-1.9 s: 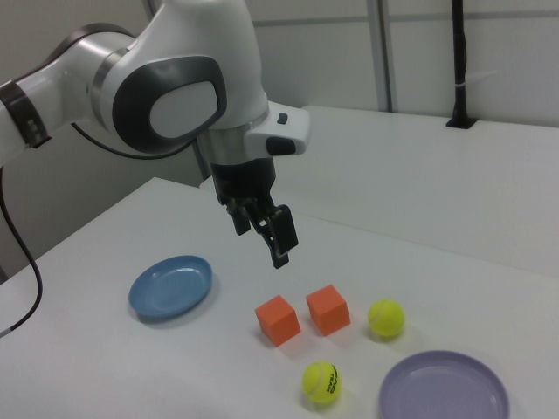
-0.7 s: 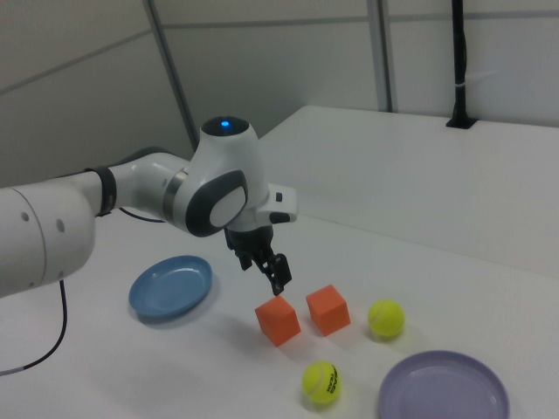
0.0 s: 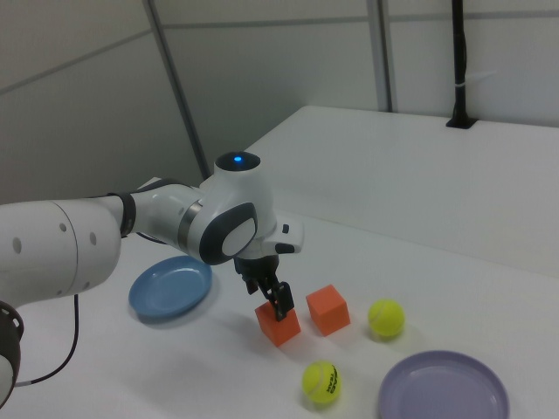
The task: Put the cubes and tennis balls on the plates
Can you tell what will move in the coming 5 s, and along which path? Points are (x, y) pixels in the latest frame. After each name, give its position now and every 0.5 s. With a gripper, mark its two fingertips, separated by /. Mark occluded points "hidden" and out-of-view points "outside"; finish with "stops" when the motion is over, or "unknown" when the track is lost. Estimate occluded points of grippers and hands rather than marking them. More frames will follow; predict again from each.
orange cube: (278, 320) (278, 321) (265, 309) (234, 278) (201, 271) (170, 269) (174, 275) (179, 281) (183, 285) stops
orange cube: (328, 310) (328, 310) (328, 310) (328, 310) (328, 310) (328, 310) (328, 310) (328, 310) (328, 310) (328, 310) (311, 302)
gripper: (281, 318)/(255, 294) (287, 334)/(262, 310) (287, 334)/(266, 313) (250, 289)/(233, 276) (188, 263)/(170, 254) (178, 274)/(160, 264) (192, 256)/(168, 241) (279, 261)/(259, 240) (320, 290)/(299, 265) (331, 323)/(310, 298) (327, 316)/(312, 298)

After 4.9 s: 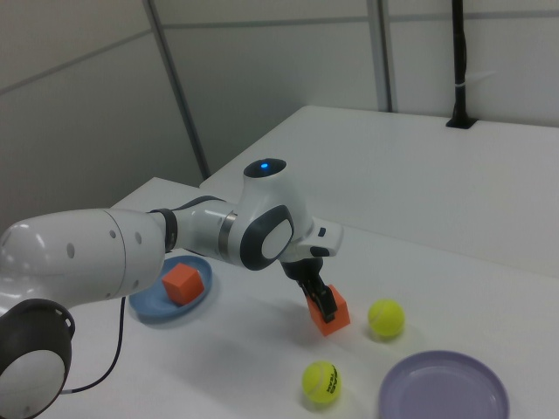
orange cube: (328, 310) (269, 282) (210, 254) (183, 246) (180, 253) (178, 261) (176, 264) (176, 264) (176, 264) hidden hidden
gripper: (330, 320)/(312, 298) (293, 272)/(278, 258) (200, 245)/(184, 233) (175, 256)/(160, 245) (174, 264)/(159, 253) (179, 265)/(157, 250) (178, 233)/(156, 217) (269, 287)/(248, 264) (310, 344)/(286, 315) (319, 377)/(293, 346) (334, 398)/(308, 366)

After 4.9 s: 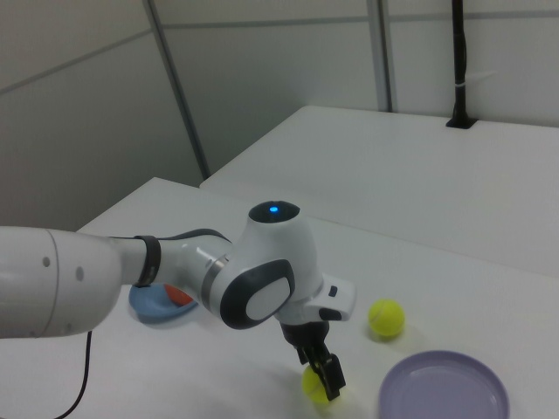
yellow tennis ball with black logo: (321, 382) (329, 374) (355, 374) (394, 381) (414, 387) (418, 391) (418, 392) (418, 392) (418, 393) (415, 396) (413, 400)
plain yellow tennis ball: (386, 318) (386, 318) hidden hidden hidden (386, 318) (387, 315) (389, 312) (395, 314) (414, 338) (434, 362)
gripper: (333, 395)/(308, 362) (335, 399)/(316, 376) (384, 370)/(363, 344) (422, 401)/(401, 373) (431, 391)/(403, 353) (404, 313)/(376, 276) (391, 322)/(364, 289) (396, 335)/(370, 304) (404, 319)/(384, 295) (450, 354)/(429, 326) (445, 355)/(416, 316)

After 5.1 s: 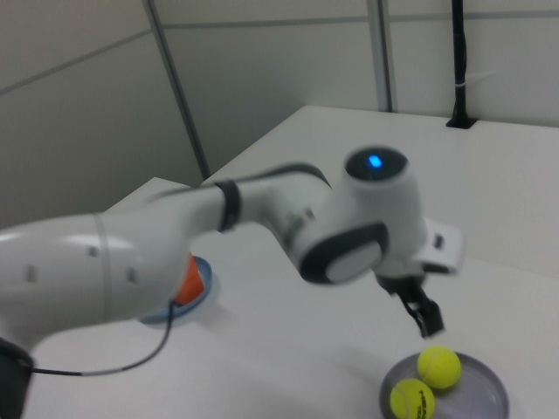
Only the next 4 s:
gripper: (429, 336)/(398, 297) (323, 271)/(291, 245) (286, 263)/(255, 241) (284, 263)/(253, 240) stops

